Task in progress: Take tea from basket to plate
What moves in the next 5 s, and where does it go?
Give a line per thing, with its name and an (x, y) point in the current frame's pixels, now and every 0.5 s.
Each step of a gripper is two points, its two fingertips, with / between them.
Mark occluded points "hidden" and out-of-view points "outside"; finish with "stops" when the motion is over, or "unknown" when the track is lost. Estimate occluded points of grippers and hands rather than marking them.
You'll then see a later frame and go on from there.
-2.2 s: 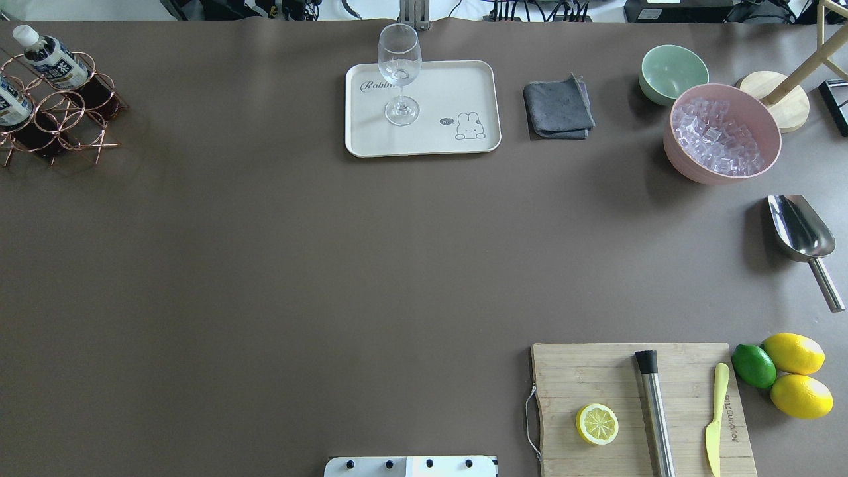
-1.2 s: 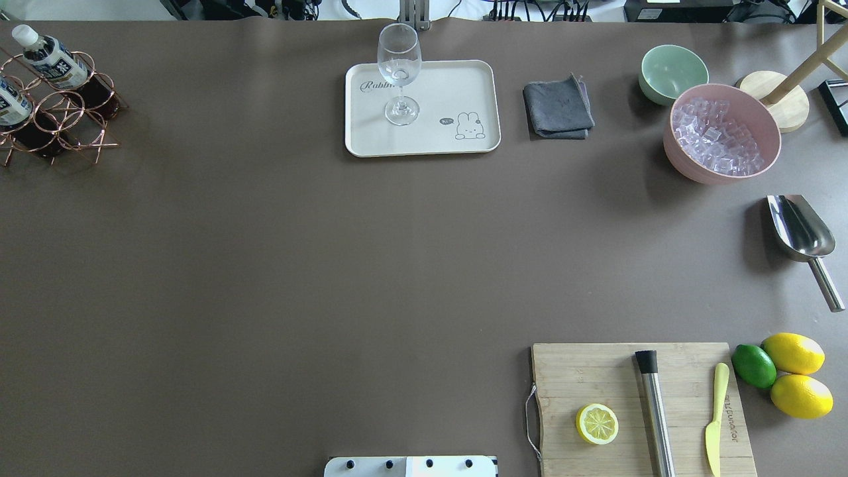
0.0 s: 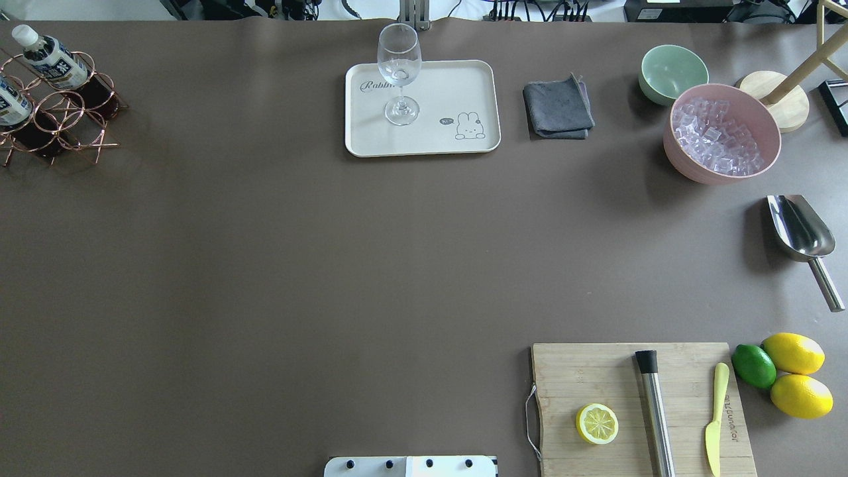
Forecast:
copper wire basket: (32, 103) (32, 103) (23, 113) (39, 105) (73, 117) (132, 149) (231, 190) (319, 230) (356, 257) (359, 254) (384, 267)
tea bottle with white cap: (68, 73) (68, 73) (60, 84) (78, 75) (121, 87) (188, 117) (288, 156) (375, 193) (411, 215) (416, 212) (439, 223)
tea bottle with white cap: (16, 114) (16, 114) (7, 126) (19, 116) (54, 127) (120, 159) (226, 203) (318, 245) (354, 274) (357, 270) (382, 282)
tea bottle with white cap: hidden hidden hidden hidden hidden (74, 121) (173, 162) (260, 202) (295, 232) (300, 217) (325, 234)
robot's left gripper: outside outside outside outside outside (73, 54)/(71, 70) (190, 98)/(189, 114) (282, 154)/(283, 170) (311, 180)/(312, 196) (334, 183)/(335, 199) (350, 186)/(351, 202)
robot's right gripper: outside outside outside outside outside outside outside outside outside outside (836, 146)/outside

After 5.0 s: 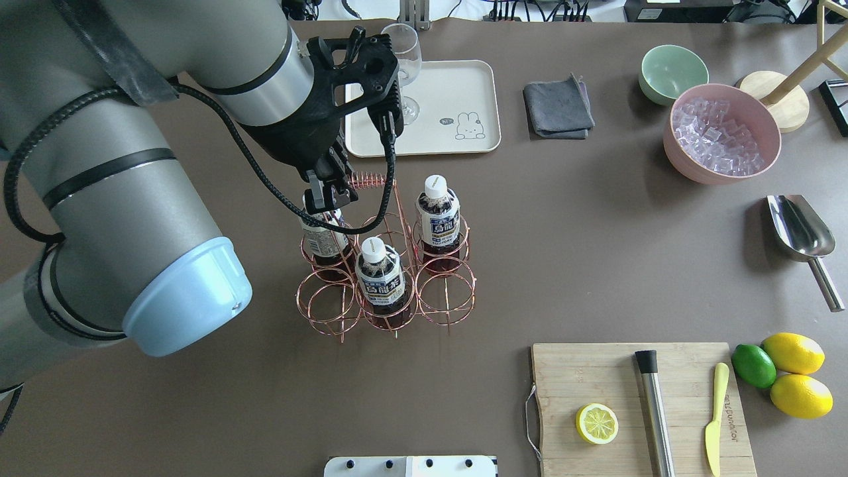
copper wire basket: (386, 268) (372, 256) (388, 261) stops
tea bottle with white cap: (383, 284) (372, 271) (386, 278) stops
tea bottle with white cap: (326, 236) (313, 218) (330, 225) stops
robot's right gripper: outside (672, 119)/(711, 95) (551, 121)/(592, 100) (468, 121)/(514, 99) (446, 144)/(494, 120) (446, 164)/(493, 138) (429, 193)/(476, 165) (416, 220)/(462, 188) (424, 206)/(469, 172) (430, 191)/(471, 162) (430, 186)/(453, 172)

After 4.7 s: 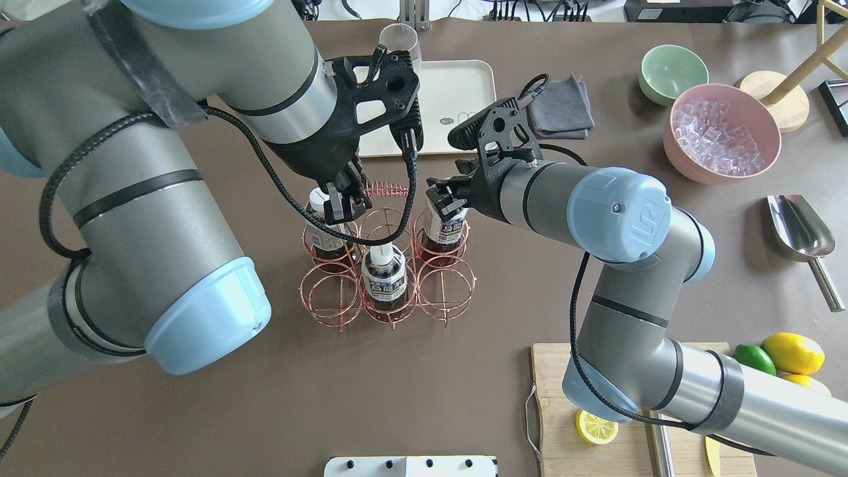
copper wire basket: (387, 264) (388, 264) (384, 265) (381, 266) (385, 264) (388, 262) (381, 248) (367, 221) (319, 168) (244, 143) (175, 119)
tea bottle with white cap: (443, 224) (442, 225) (438, 226) (435, 224) (445, 175) (468, 126) (483, 99) (488, 74) (474, 59) (467, 72) (468, 76)
tea bottle with white cap: (386, 281) (386, 281) (381, 284) (378, 285) (382, 283) (386, 281) (379, 266) (365, 238) (320, 183) (238, 161) (163, 137)
tea bottle with white cap: (327, 229) (327, 230) (325, 231) (323, 231) (325, 231) (326, 232) (318, 220) (302, 197) (252, 151) (172, 125) (106, 93)
robot's left gripper: (358, 192)/(360, 208) (358, 192)/(359, 208) (357, 192)/(358, 208) (357, 192)/(358, 208) (357, 192)/(358, 208) (354, 190)/(356, 206) (343, 167)/(345, 183) (316, 129)/(319, 145) (243, 75)/(247, 90) (148, 38)/(151, 54) (41, 12)/(41, 27)
robot's right gripper: (431, 186)/(463, 164) (428, 190)/(451, 175) (427, 191)/(445, 181) (416, 173)/(436, 164) (424, 126)/(444, 118) (457, 54)/(478, 47) (495, 21)/(514, 14) (494, 12)/(511, 6) (466, 6)/(484, 1) (458, 24)/(475, 18) (458, 29)/(475, 23)

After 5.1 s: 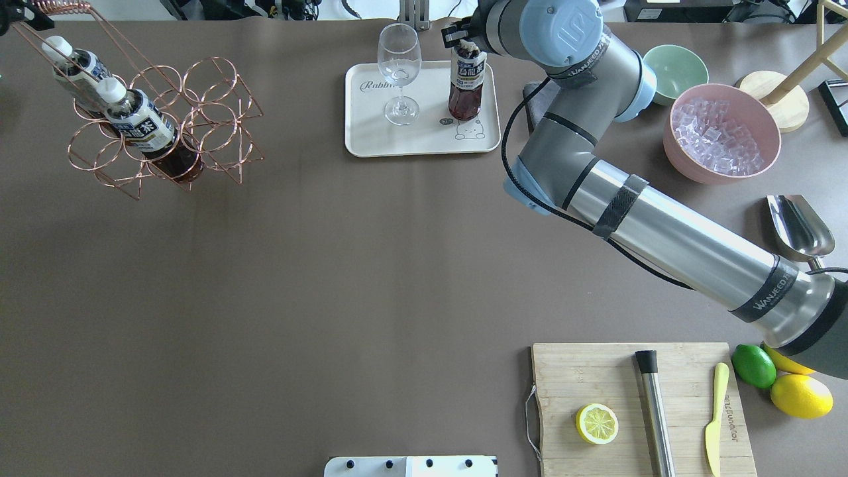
copper wire basket: (163, 115) (105, 117) (47, 119) (15, 132) (8, 115) (7, 132) (9, 129) (8, 134) (13, 120) (18, 138) (19, 140)
tea bottle with white cap: (150, 133) (88, 135) (25, 138) (3, 169) (3, 150) (2, 170) (3, 167) (1, 172) (4, 152) (4, 168) (4, 171)
robot's left gripper: (22, 9)/(22, 25) outside outside outside outside outside outside outside outside outside outside
robot's right gripper: (457, 29)/(475, 23) (444, 29)/(491, 13) (471, 20)/(524, 5) (564, 62)/(624, 51) (686, 130)/(742, 111) (841, 170)/outside outside outside stops

